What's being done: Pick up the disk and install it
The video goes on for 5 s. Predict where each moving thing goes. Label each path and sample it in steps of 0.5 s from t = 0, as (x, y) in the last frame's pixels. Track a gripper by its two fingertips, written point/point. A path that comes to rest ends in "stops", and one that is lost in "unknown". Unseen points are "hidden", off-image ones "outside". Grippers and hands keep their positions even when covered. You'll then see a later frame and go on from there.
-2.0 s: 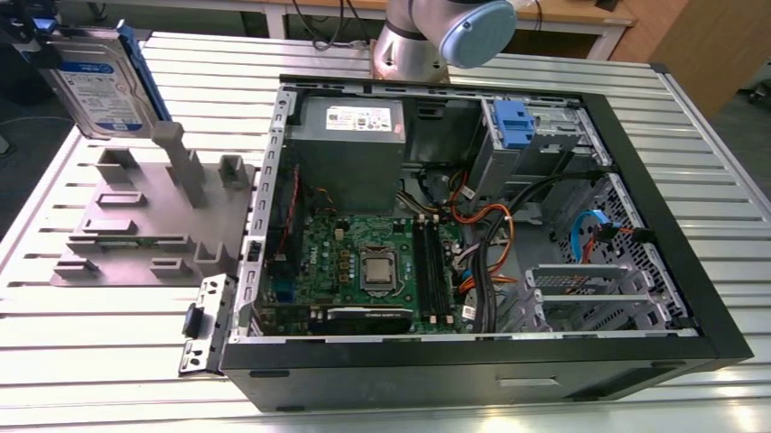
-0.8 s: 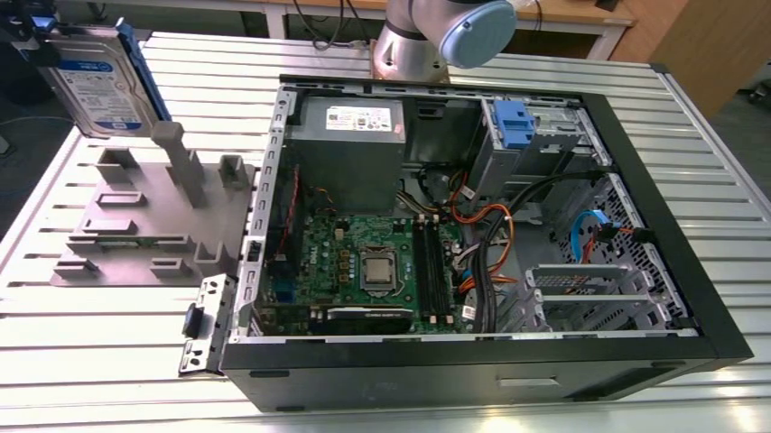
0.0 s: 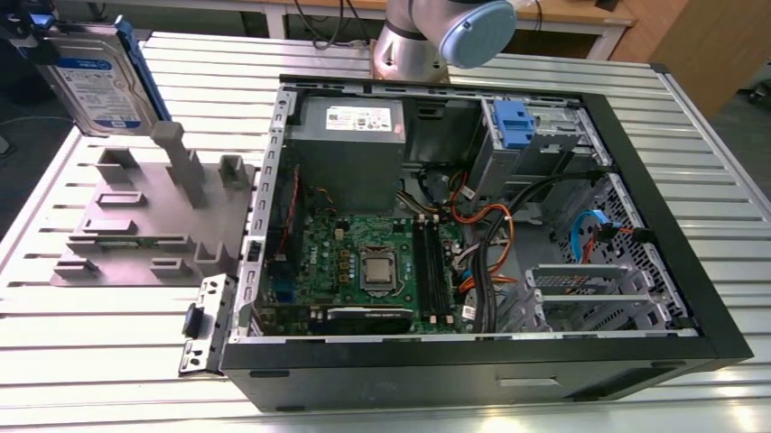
hard disk in blue caddy: (101, 79) (101, 78) (100, 78) (99, 74) (96, 67) (93, 60) (90, 53) (87, 47) (83, 40) (79, 31) (75, 23)
gripper: (62, 47)/(51, 62) (62, 47)/(51, 61) (61, 46)/(50, 60) (59, 42)/(47, 56) (54, 34)/(42, 48) (48, 25)/(36, 39) (42, 15)/(29, 29) (36, 6)/(23, 20) outside/(17, 10) outside outside

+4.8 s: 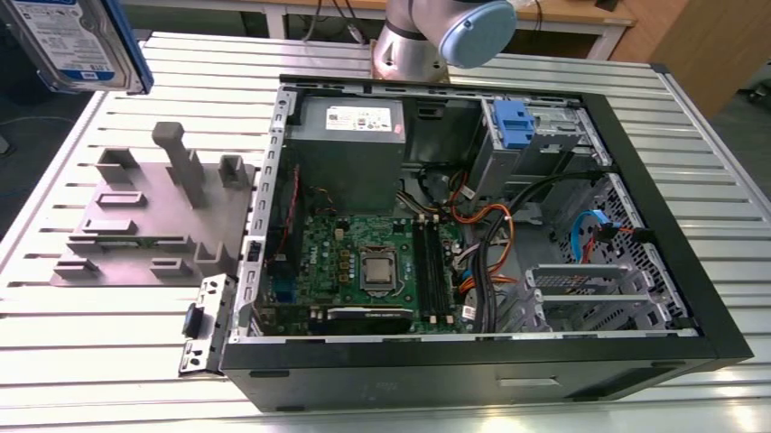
hard disk in blue caddy: (77, 26) (72, 18) (67, 9) (64, 5) stops

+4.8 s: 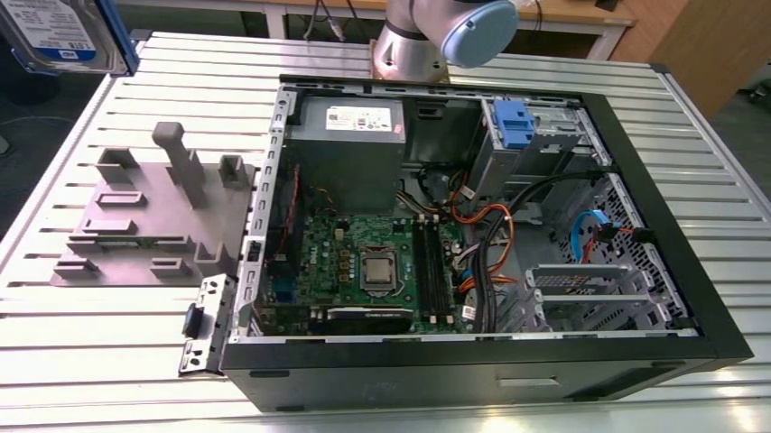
hard disk in blue caddy: (58, 8) (63, 8) (67, 9) (68, 9) (69, 9) (70, 10) (70, 11) (69, 12) (70, 13) (75, 13) (79, 14)

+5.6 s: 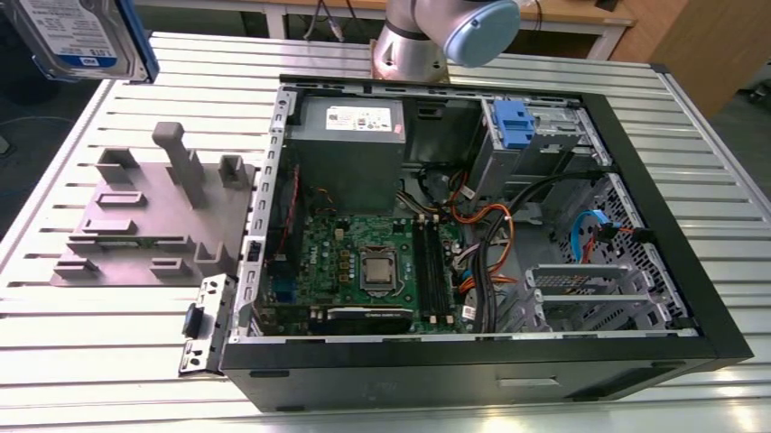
hard disk in blue caddy: (79, 14) (78, 17) (78, 19) (81, 21) (84, 22) (87, 23) (90, 24) (92, 26) (94, 28) stops

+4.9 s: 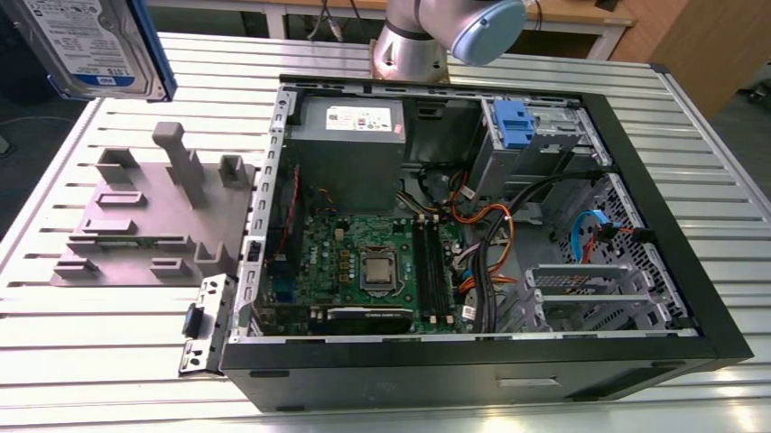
hard disk in blue caddy: (98, 31) (97, 29) (96, 27) (95, 25) (105, 25) (114, 25) (120, 25) stops

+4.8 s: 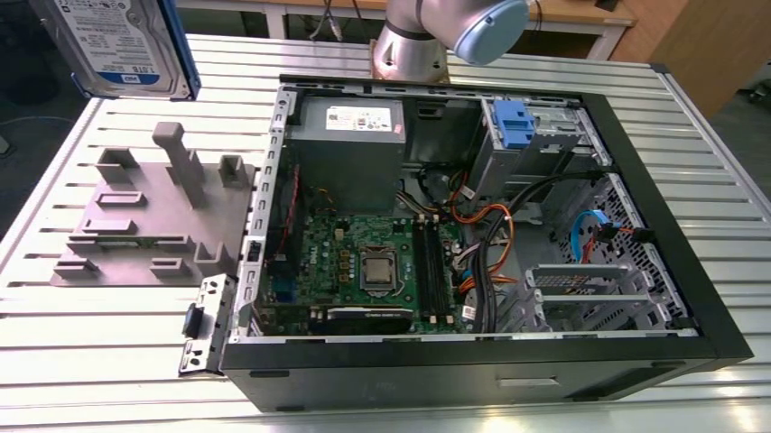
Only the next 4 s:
hard disk in blue caddy: (123, 28) (127, 28) (131, 28) (135, 28) (136, 28) stops

